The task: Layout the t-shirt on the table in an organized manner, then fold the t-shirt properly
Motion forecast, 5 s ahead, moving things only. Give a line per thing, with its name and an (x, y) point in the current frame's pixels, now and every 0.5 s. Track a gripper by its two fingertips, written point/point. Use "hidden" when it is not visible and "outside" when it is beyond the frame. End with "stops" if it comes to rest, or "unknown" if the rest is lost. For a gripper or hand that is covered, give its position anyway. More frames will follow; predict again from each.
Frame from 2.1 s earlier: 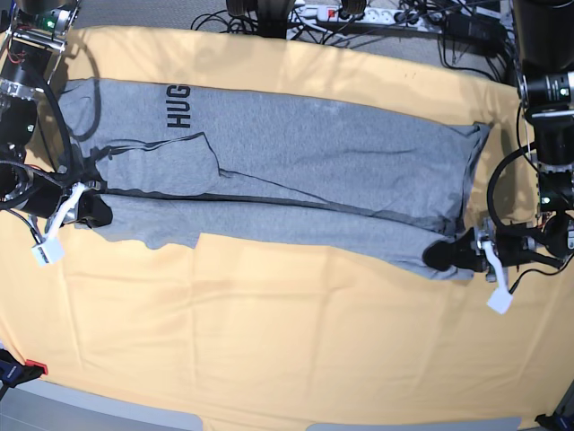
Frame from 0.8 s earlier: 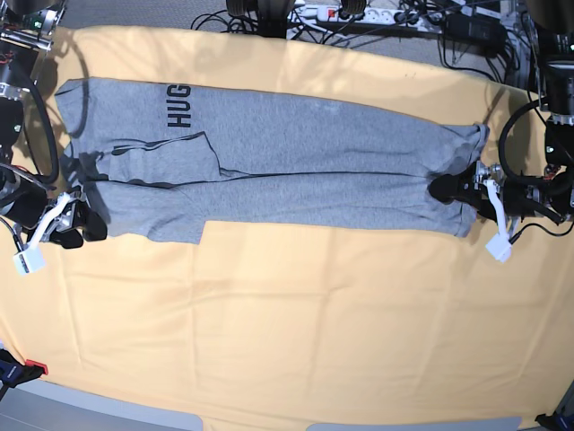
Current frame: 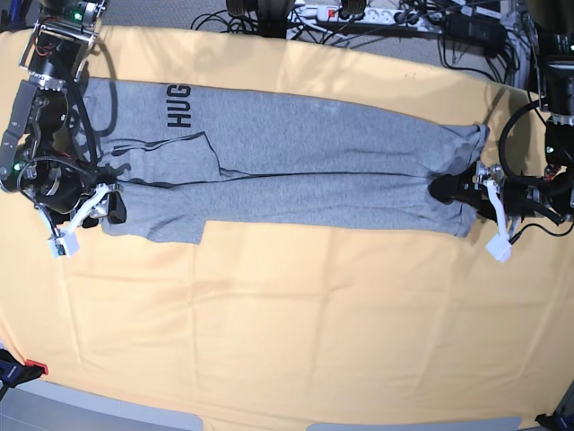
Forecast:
robot's left gripper: (454, 202)/(435, 190) (454, 202)/(435, 190) (454, 206)/(434, 195) (454, 207)/(434, 196) (455, 208)/(436, 197) (525, 243)/(506, 241) (534, 204)/(518, 206) (518, 189)/(504, 191) (456, 193)/(438, 192) (419, 179)/(418, 178) (448, 203)/(447, 202)
robot's right gripper: (127, 223)/(103, 228) (129, 227)/(128, 228) (140, 203)/(139, 204) (144, 172)/(142, 173) (122, 154)/(104, 165) (70, 180)/(46, 188) (134, 183)/(133, 183) (141, 164)/(140, 164) (144, 162)/(143, 163) stops

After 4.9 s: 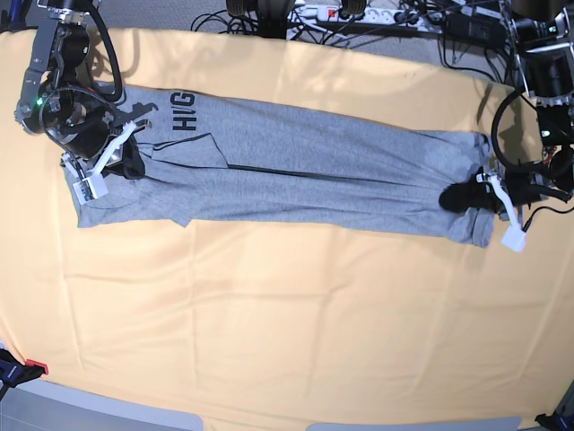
grey t-shirt: (274, 165) (263, 165) (226, 161) (203, 158) (190, 157) stops
robot's left gripper: (448, 202)/(447, 201) (428, 214)/(427, 213) (336, 191)/(335, 189) (252, 175)/(251, 172) (211, 185)/(209, 182) (201, 200)/(191, 163) (301, 255)/(301, 255) (263, 193)/(263, 192) (176, 113)/(176, 112) (247, 201)/(246, 200) (251, 161)/(251, 161)
robot's right gripper: (145, 161)/(144, 162) (145, 161)/(144, 162) (145, 161)/(144, 162) (145, 161)/(144, 162) (146, 161)/(145, 161) (146, 161)/(145, 161) (146, 161)/(145, 161) (146, 161)/(145, 161) (146, 161)/(145, 161) (145, 167)/(144, 167) (143, 179)/(142, 179)

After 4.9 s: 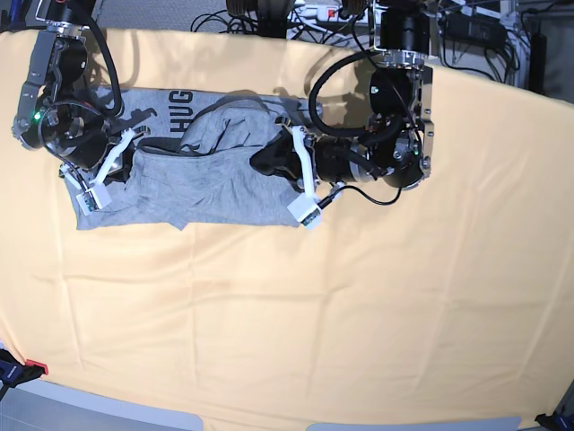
grey t-shirt: (190, 158) (190, 155) (190, 153) (190, 153) (190, 153) (190, 153) (190, 153) (192, 154) (170, 158) (156, 161) (202, 160)
robot's left gripper: (257, 164)/(257, 164) (195, 97)/(195, 97) (216, 164)/(216, 163) (269, 175)/(269, 175) (296, 189)/(295, 189) (326, 233)/(326, 232) (362, 239)/(362, 239) stops
robot's right gripper: (143, 179)/(142, 179) (143, 179)/(142, 179) (142, 181)/(141, 182) (124, 221)/(100, 230) (50, 171)/(25, 169) (67, 151)/(45, 147) (102, 146)/(89, 145) (113, 149)/(111, 149) (94, 170)/(91, 170) (89, 171)/(85, 173) (234, 171)/(231, 175)

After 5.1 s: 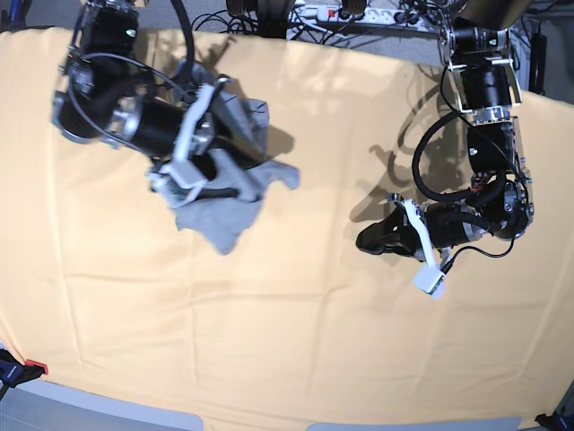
grey t-shirt: (213, 160) (262, 147) (272, 141) (272, 141) (267, 148) (258, 174) (256, 183) (253, 182) (252, 178) (251, 173) (250, 169)
robot's left gripper: (363, 242)/(362, 242) (364, 241)/(364, 240) (323, 221)/(323, 220) (261, 86)/(261, 85) (274, 107)/(274, 106) (289, 192)/(289, 191) (294, 268)/(294, 268) (434, 322)/(433, 321) (421, 274)/(421, 274) (414, 241)/(414, 241) (406, 100)/(406, 100)
robot's right gripper: (257, 166)/(253, 171) (318, 138)/(293, 193) (230, 230)/(229, 231) (237, 238)/(236, 239) (233, 209)/(232, 210) (211, 148)/(210, 149) (179, 136)/(178, 137) (195, 136)/(194, 137) (213, 105)/(212, 105) (164, 141)/(163, 142) (119, 55)/(117, 56)

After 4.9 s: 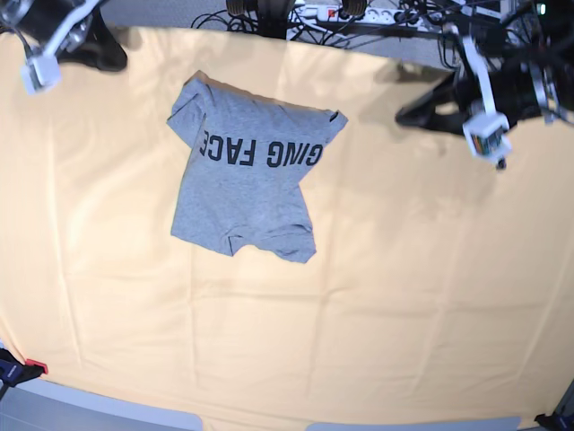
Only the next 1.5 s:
robot's left gripper: (399, 125)/(398, 125) outside outside (374, 38)/(374, 38)
robot's right gripper: (129, 75)/(127, 76) outside outside (186, 0)/(185, 0)

